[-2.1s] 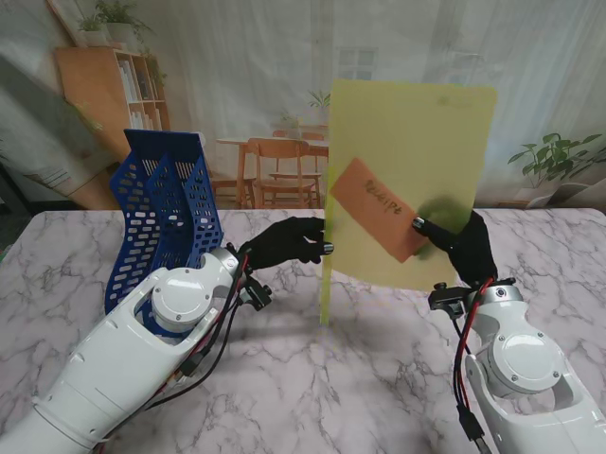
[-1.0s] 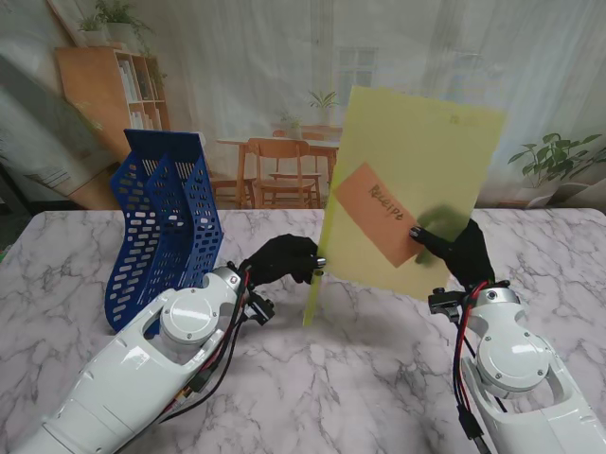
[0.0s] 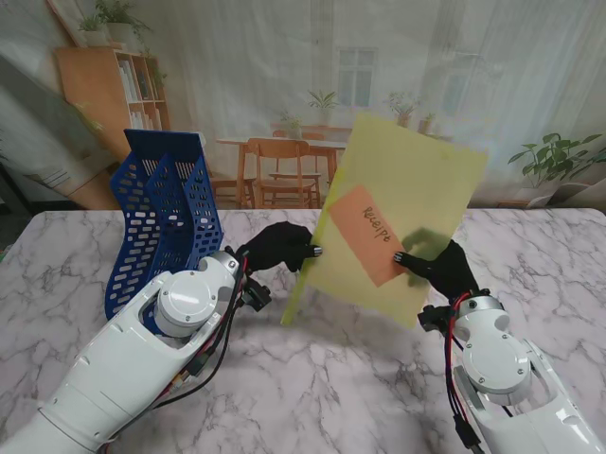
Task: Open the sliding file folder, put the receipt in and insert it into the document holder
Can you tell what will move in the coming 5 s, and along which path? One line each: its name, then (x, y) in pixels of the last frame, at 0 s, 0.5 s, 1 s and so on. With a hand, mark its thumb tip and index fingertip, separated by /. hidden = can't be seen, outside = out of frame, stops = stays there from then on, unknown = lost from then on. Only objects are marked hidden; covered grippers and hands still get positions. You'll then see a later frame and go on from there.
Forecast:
yellow translucent file folder: (392, 219) (395, 219) (410, 201) (406, 209) (401, 219) (396, 227) (390, 235) (391, 236) (393, 232) (390, 228) (391, 226)
yellow-green slide bar: (312, 248) (314, 250) (327, 230) (325, 233) (324, 236) (323, 235) (326, 229) stops
orange paper receipt: (369, 236) (371, 236) (382, 219) (380, 226) (378, 234) (373, 242) (370, 250) (371, 250) (373, 248) stops
left hand: (321, 251)/(313, 238) (327, 250)/(318, 237) (322, 262)/(321, 248) (320, 263)/(319, 251) (318, 264)/(316, 254) (318, 261)/(315, 252) (319, 255)/(316, 246) (321, 251)/(318, 244) (322, 252)/(320, 242) (322, 263)/(323, 248) (326, 277)/(327, 266)
right hand: (395, 256)/(403, 242) (398, 253)/(405, 241) (409, 241)/(417, 228) (406, 248)/(414, 234) (403, 256)/(410, 241) (398, 265)/(405, 249) (395, 274)/(401, 258) (397, 275)/(403, 259) (400, 269)/(407, 255) (402, 261)/(409, 250) (403, 258)/(410, 248)

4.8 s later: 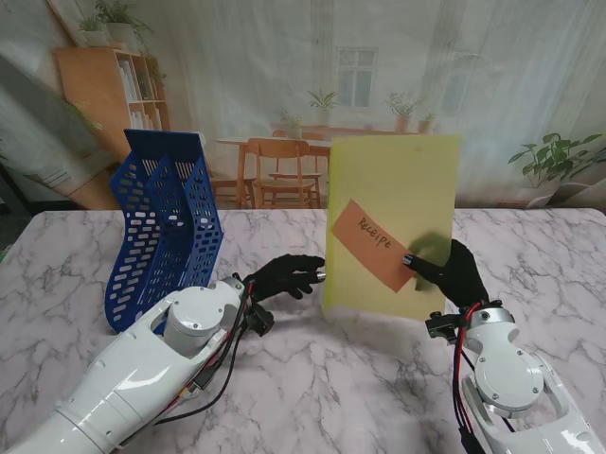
yellow translucent file folder: (391, 226) (391, 226) (390, 227) (389, 234) (388, 241) (382, 247) (384, 243) (389, 237) (381, 244) (381, 229) (361, 197)
yellow-green slide bar: (329, 227) (330, 228) (330, 229) (329, 227) (329, 225) (326, 226) (327, 224) (328, 220) (318, 232) (317, 215) (307, 182)
orange paper receipt: (374, 246) (374, 247) (373, 248) (371, 251) (368, 254) (363, 262) (366, 258) (368, 254) (362, 262) (357, 249) (338, 220)
left hand: (325, 275)/(327, 262) (329, 280)/(327, 270) (331, 278)/(326, 268) (326, 273)/(320, 263) (322, 268)/(316, 259) (323, 264)/(315, 255) (327, 263)/(319, 250) (330, 259)/(321, 247) (335, 262)/(322, 248) (329, 246)/(320, 230) (312, 217)/(305, 199)
right hand: (403, 258)/(410, 248) (402, 258)/(409, 248) (402, 260)/(408, 249) (398, 269)/(404, 255) (394, 279)/(400, 262) (389, 288)/(395, 270) (392, 284)/(397, 265) (396, 276)/(400, 259) (390, 280)/(394, 262) (394, 270)/(397, 244) (405, 254)/(422, 219)

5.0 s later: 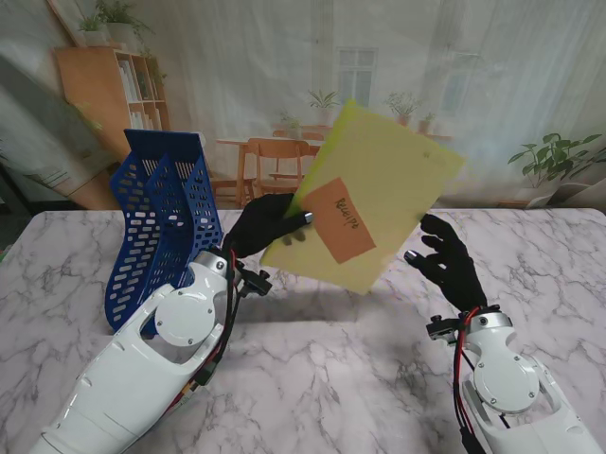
yellow translucent file folder: (361, 197) (323, 175) (249, 137) (149, 108) (105, 114) (119, 122) (145, 133) (136, 121) (137, 121) (154, 142) (169, 162)
yellow-green slide bar: (307, 182) (272, 153) (183, 120) (56, 99) (16, 115) (46, 126) (80, 135) (70, 126) (75, 129) (104, 149) (134, 168)
orange paper receipt: (338, 220) (291, 198) (218, 165) (121, 143) (81, 146) (95, 151) (123, 160) (116, 151) (119, 152) (137, 169) (155, 188)
left hand: (312, 217)/(305, 199) (265, 192)/(252, 175) (188, 169)/(170, 151) (82, 158)/(59, 141) (45, 164)/(21, 150) (66, 166)/(44, 156) (95, 170)/(76, 161) (89, 164)/(67, 154) (94, 167)/(72, 156) (116, 182)/(96, 172) (142, 197)/(123, 187)
right hand: (405, 254)/(422, 219) (410, 252)/(422, 217) (403, 252)/(415, 217) (398, 253)/(411, 219) (394, 253)/(405, 220) stops

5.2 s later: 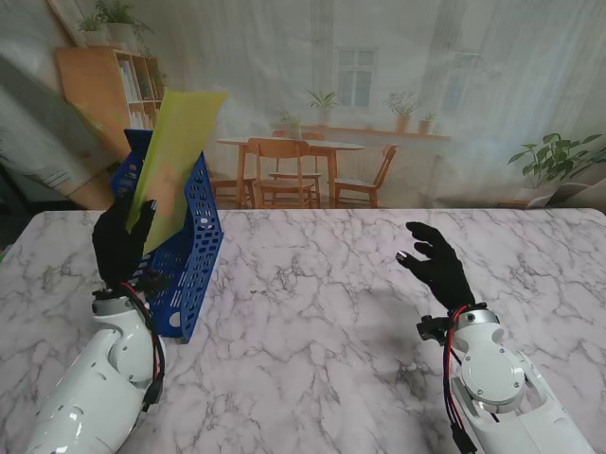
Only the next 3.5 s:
yellow translucent file folder: (173, 168) (172, 199) (170, 230) (175, 232) stops
yellow-green slide bar: (146, 174) (152, 214) (150, 269) (160, 270) (166, 270) stops
orange paper receipt: (161, 196) (164, 232) (167, 268) (172, 268) (175, 268) hidden (176, 268) (176, 268)
left hand: (154, 202)/(134, 191) (165, 226)/(140, 214) (177, 248)/(146, 237) (171, 215)/(144, 187) (191, 177)/(178, 139) (270, 154)/(282, 125) (299, 241)/(307, 231) (269, 270)/(273, 263)
right hand: (397, 254)/(406, 224) (397, 254)/(406, 224) (397, 253)/(404, 224) (397, 253)/(404, 224) (394, 252)/(400, 223) (387, 250)/(388, 221) (364, 260)/(361, 230) (355, 272)/(353, 245)

